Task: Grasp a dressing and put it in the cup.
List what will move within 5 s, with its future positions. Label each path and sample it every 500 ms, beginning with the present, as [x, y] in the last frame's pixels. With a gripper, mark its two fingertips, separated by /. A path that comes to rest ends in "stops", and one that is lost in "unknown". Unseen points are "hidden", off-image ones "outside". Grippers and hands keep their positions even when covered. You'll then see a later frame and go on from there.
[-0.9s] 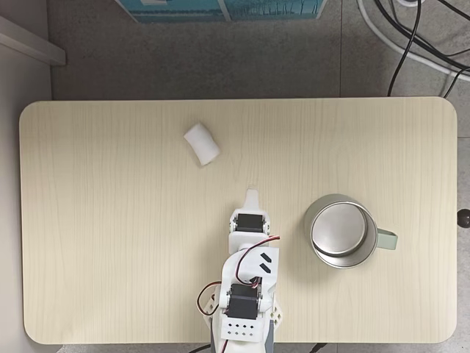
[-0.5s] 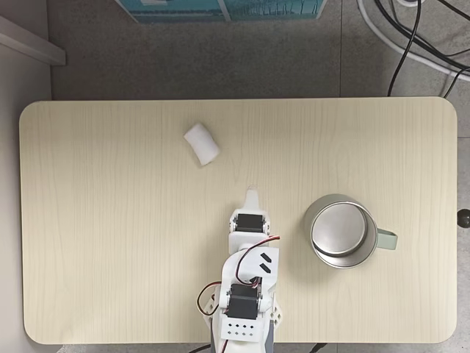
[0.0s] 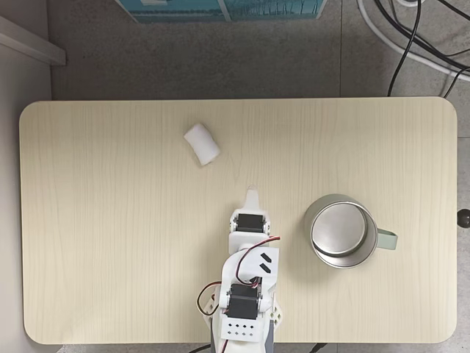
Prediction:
white gauze dressing roll: [202, 144] [202, 144] [202, 144] [202, 144] hidden hidden hidden hidden hidden [347, 234] [342, 234]
white robot gripper: [252, 189]/[252, 185] [234, 172]/[234, 169] [227, 121]/[211, 146] [217, 115]/[198, 152] [220, 120]/[198, 153] [208, 137]/[196, 150] [219, 141]/[209, 154] [275, 167]/[267, 181] [330, 193]/[326, 208] [352, 218]/[351, 233] [344, 228]/[343, 243]

